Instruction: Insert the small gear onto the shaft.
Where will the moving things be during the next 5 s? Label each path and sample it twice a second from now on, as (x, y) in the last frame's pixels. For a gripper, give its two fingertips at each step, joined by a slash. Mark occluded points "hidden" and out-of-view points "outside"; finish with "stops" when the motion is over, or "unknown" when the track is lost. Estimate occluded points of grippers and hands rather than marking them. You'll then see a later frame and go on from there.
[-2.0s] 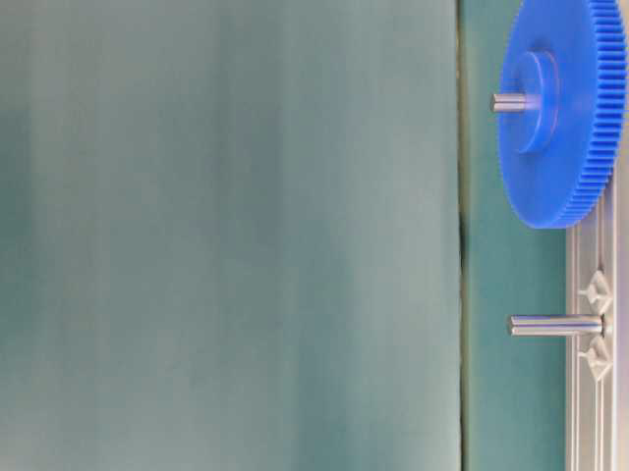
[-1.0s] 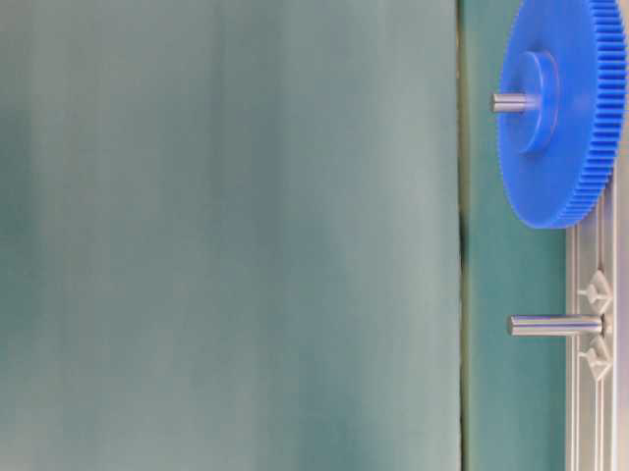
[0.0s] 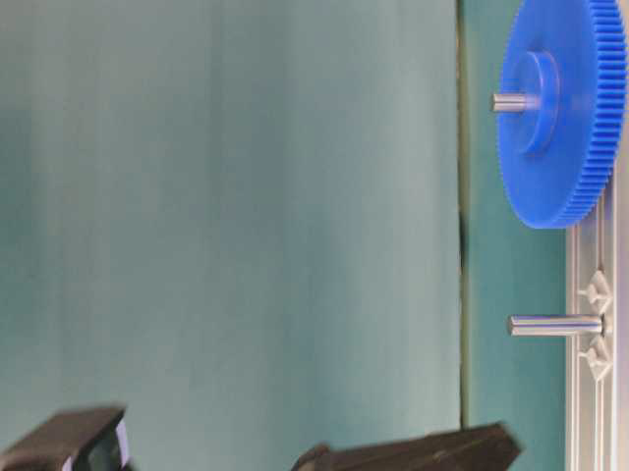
black robot gripper: (521, 447)/(513, 441) (595, 400)/(589, 392) (625, 380)/(624, 372) (627, 375)/(627, 365) (627, 372)/(627, 359) (627, 381)/(627, 354) (627, 387)/(627, 353) (627, 383)/(627, 353) (627, 379)/(627, 353) (627, 378)/(627, 356) (627, 377)/(627, 360)

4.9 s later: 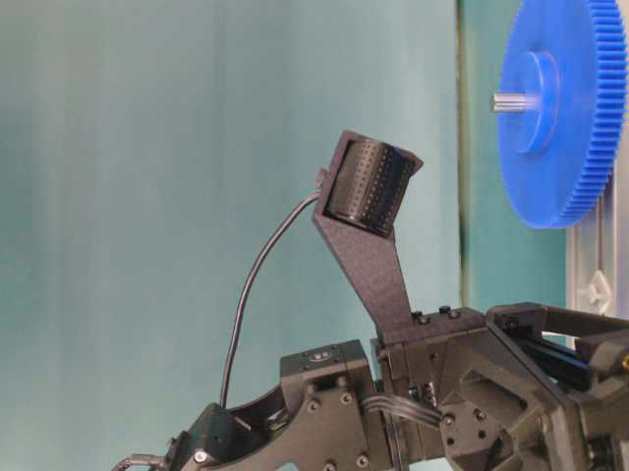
small blue gear: hidden hidden hidden hidden (552, 384) (478, 354) (457, 335) (460, 331) (451, 315) (495, 325) (512, 310)
black robot gripper: (627, 378)/(627, 361) (627, 371)/(627, 355) (627, 365)/(627, 349) (586, 383)/(570, 357) (544, 400)/(511, 365) (471, 366)/(452, 343) (451, 344)/(437, 326) (454, 339)/(439, 323) (447, 321)/(432, 309) (493, 328)/(477, 316) (511, 303)/(496, 294)

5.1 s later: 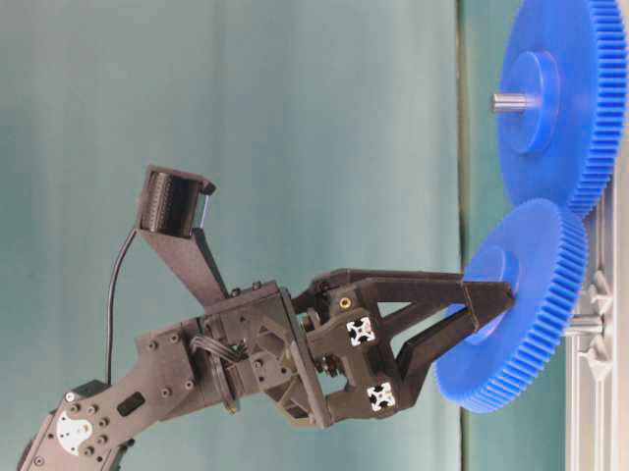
small blue gear: (513, 306) (513, 332) (541, 330) (554, 329) (566, 328) (577, 327) stops
black robot gripper: (513, 296)/(498, 288) (515, 334)/(496, 325) (543, 332)/(523, 322) (555, 348)/(533, 335) (567, 364)/(544, 349) (573, 372)/(550, 355) (537, 352)/(517, 337) (438, 355)/(408, 336) (368, 343)/(351, 326) (346, 341)/(334, 326) (354, 346)/(344, 333)

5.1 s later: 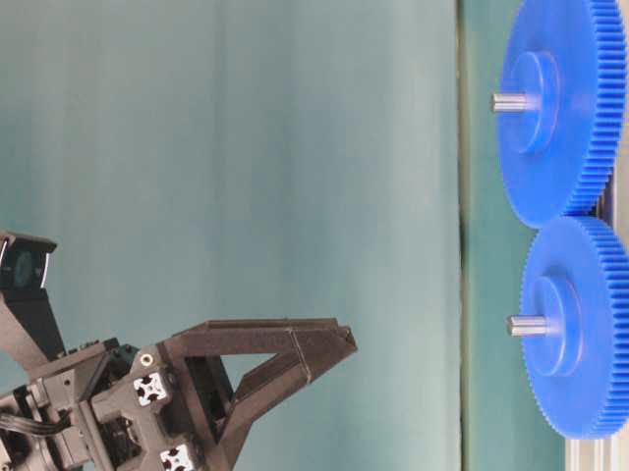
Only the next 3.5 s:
black robot gripper: (356, 346)/(346, 335) (360, 340)/(348, 327) (365, 333)/(351, 320) (368, 332)/(353, 318) (363, 332)/(351, 318) (354, 331)/(344, 319) (343, 331)/(336, 320) (349, 336)/(344, 325)

